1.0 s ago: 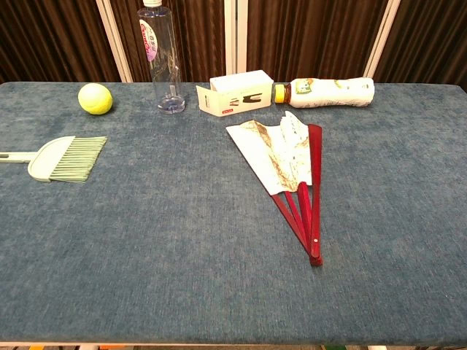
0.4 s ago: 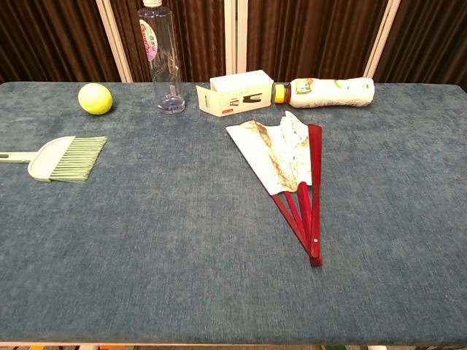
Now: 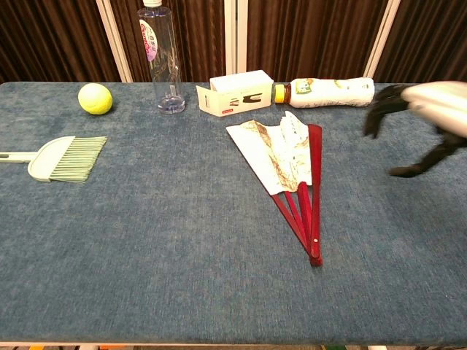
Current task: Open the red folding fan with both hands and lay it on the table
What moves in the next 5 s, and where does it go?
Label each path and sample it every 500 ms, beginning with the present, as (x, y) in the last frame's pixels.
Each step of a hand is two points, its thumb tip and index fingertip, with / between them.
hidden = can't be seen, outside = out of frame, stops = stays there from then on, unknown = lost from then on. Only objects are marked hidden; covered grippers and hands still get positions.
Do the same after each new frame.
red folding fan: (285, 169) (285, 169) (273, 167) (253, 151) (237, 102) (182, 50) (154, 40) (161, 44) (186, 52) (223, 79) (235, 117)
left robot hand: outside outside outside outside outside (126, 121)/(134, 75) (148, 105)/(134, 84) (146, 82)/(129, 74) (113, 95)/(97, 82) (70, 112)/(64, 99) (86, 149)/(74, 136)
right robot hand: (390, 172)/(366, 135) (322, 183)/(306, 155) (304, 183)/(287, 160) (280, 155)/(271, 147) (258, 94)/(252, 87) (211, 40)/(205, 28) (182, 27)/(179, 14) (176, 30)/(177, 16) (234, 40)/(233, 28) (318, 80)/(312, 71) (336, 121)/(329, 109)

